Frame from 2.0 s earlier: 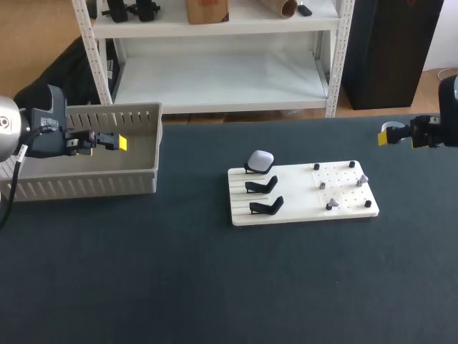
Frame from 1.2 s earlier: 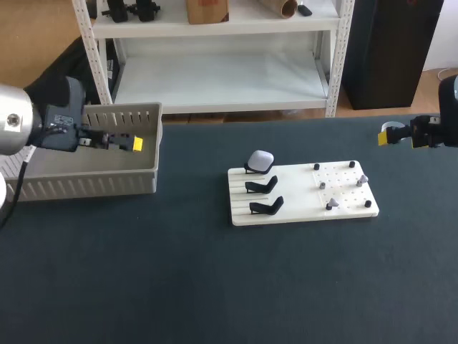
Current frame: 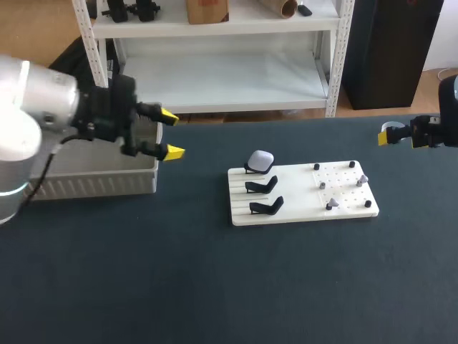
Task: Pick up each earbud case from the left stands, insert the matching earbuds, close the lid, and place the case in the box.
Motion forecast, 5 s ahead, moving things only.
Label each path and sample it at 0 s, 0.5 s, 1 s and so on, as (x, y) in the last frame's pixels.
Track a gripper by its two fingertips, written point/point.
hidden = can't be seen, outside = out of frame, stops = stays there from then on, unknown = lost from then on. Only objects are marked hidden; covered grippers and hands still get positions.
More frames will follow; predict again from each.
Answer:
lavender earbud case: (260, 161) (260, 161) (260, 161) (260, 161) (260, 161) (260, 161) (260, 161) (259, 157) (261, 149) (268, 139) (276, 139)
robot's left gripper: (177, 122)/(182, 152) (217, 139)/(223, 165) (232, 146)/(239, 170) (241, 145)/(248, 170) (253, 151)/(258, 170) (259, 158)/(262, 170) (260, 161)/(262, 171) (259, 164)/(261, 170) (256, 152)/(256, 159) (267, 141)/(268, 148) (277, 142)/(277, 149)
robot's right gripper: (382, 141)/(413, 144) (382, 141)/(413, 144) (382, 141)/(413, 144) (382, 141)/(413, 144) (382, 141)/(413, 144) (382, 141)/(413, 144) (382, 141)/(413, 144) (382, 141)/(413, 144) (382, 141)/(413, 144) (331, 151)/(362, 152) (296, 153)/(325, 152)

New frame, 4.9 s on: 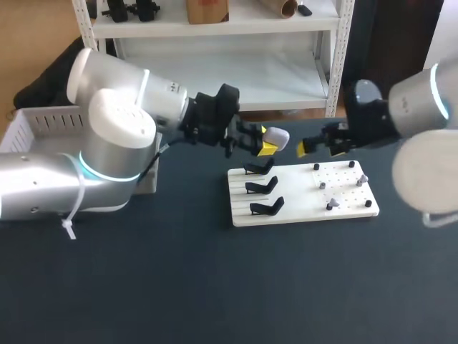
lavender earbud case: (276, 138) (277, 140) (270, 134) (259, 127) (254, 124) stops
lavender earbud: (363, 180) (363, 180) (363, 180) (363, 180) (363, 180) (363, 180) (363, 180) (363, 180) hidden hidden (352, 147)
robot's left gripper: (274, 141)/(274, 149) (277, 144)/(278, 151) (276, 146)/(277, 153) (260, 129)/(261, 136) (256, 130)/(257, 136) stops
robot's right gripper: (302, 153)/(332, 152) (285, 148)/(314, 148) (297, 140)/(325, 139) (342, 169)/(374, 161) (353, 183)/(390, 168) (360, 188)/(378, 177) (361, 190)/(376, 181) (361, 184)/(373, 177) (365, 185)/(371, 182) (364, 176)/(370, 173) (337, 140)/(343, 136)

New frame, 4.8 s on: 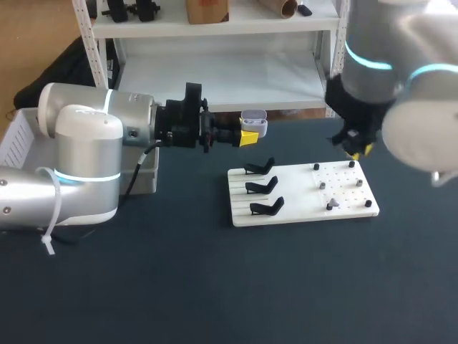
lavender earbud: (361, 154) (338, 137) (314, 123) (287, 121) (278, 119) (272, 117) (266, 117) (260, 117) (257, 118) (259, 120) (255, 119)
robot's right gripper: (357, 156)/(362, 152) (320, 127)/(326, 123) (306, 127)/(313, 124) (286, 122)/(295, 121) (276, 122)/(284, 123) (273, 117)/(280, 120) (258, 115)/(266, 116) (256, 116)/(262, 117) (260, 117)/(266, 119) (260, 118)/(266, 120) (256, 116)/(261, 119)

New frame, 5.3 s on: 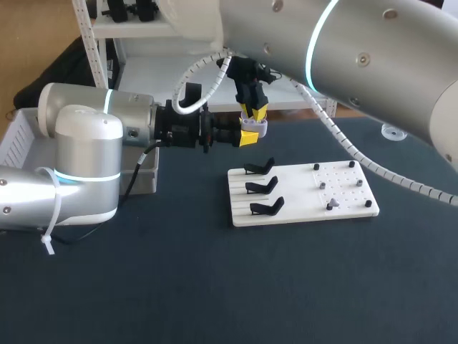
robot's right gripper: (254, 117)/(260, 120) (257, 120)/(262, 123) (256, 121)/(261, 123) (257, 124)/(262, 126) (256, 124)/(265, 127) (254, 122)/(264, 126) (251, 105)/(265, 111) (251, 116)/(292, 120) (273, 128)/(325, 126) (296, 161)/(347, 157) (309, 184)/(354, 194)

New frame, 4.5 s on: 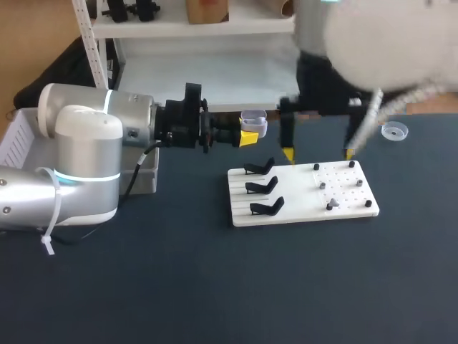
robot's right gripper: (296, 161)/(347, 157) (309, 184)/(354, 194) (315, 182)/(352, 198) (318, 192)/(356, 204) (326, 202)/(367, 215) (326, 204)/(358, 215) (327, 210)/(345, 215) (326, 208)/(343, 213) (329, 208)/(342, 211) (330, 207)/(341, 210) (331, 208)/(338, 209)

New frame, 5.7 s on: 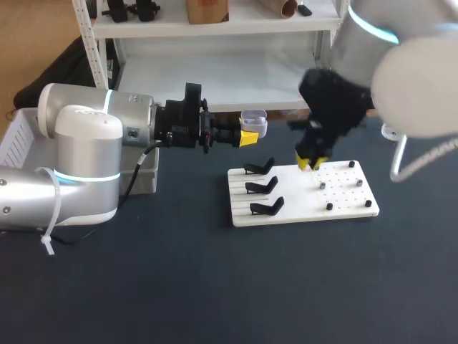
lavender earbud: (308, 165) (289, 146) (269, 128) (257, 118) (254, 120) (252, 122) stops
robot's right gripper: (305, 168)/(312, 168) (268, 122)/(275, 120) (254, 118)/(261, 116) (253, 116)/(259, 115) (252, 120)/(258, 118) (249, 123)/(256, 121) (247, 124)/(254, 122) (241, 124)/(257, 119) (241, 123)/(258, 117) (238, 89)/(256, 87) (253, 102)/(270, 101)

